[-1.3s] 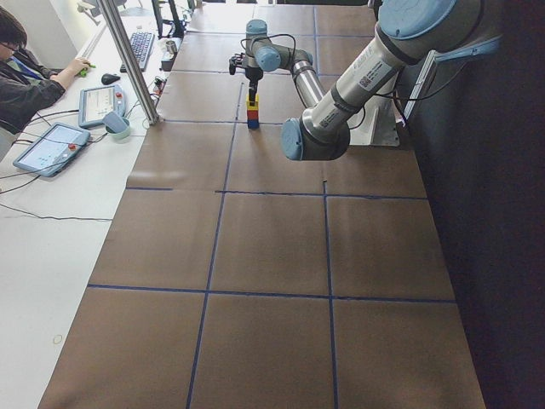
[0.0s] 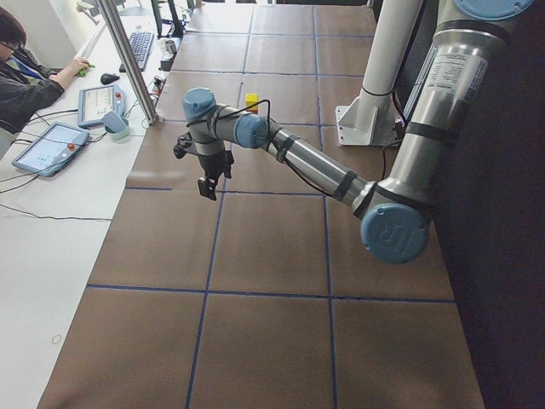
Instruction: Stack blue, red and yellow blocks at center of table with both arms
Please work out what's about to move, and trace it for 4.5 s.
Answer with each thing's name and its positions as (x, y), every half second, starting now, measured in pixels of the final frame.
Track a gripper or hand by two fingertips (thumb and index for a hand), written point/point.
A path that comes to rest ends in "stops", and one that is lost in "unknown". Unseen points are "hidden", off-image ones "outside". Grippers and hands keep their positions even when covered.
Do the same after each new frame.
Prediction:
human hand on the left: outside outside outside outside (42, 64)/(45, 70) (36, 55)/(35, 57) (29, 45)/(25, 43) (25, 39)/(18, 34) (24, 38)/(16, 32) (20, 38)/(11, 29)
robot's left gripper: (216, 199)/(229, 179) (240, 265)/(250, 238) (258, 295)/(266, 266) (260, 300)/(267, 270) (256, 296)/(265, 266) stops

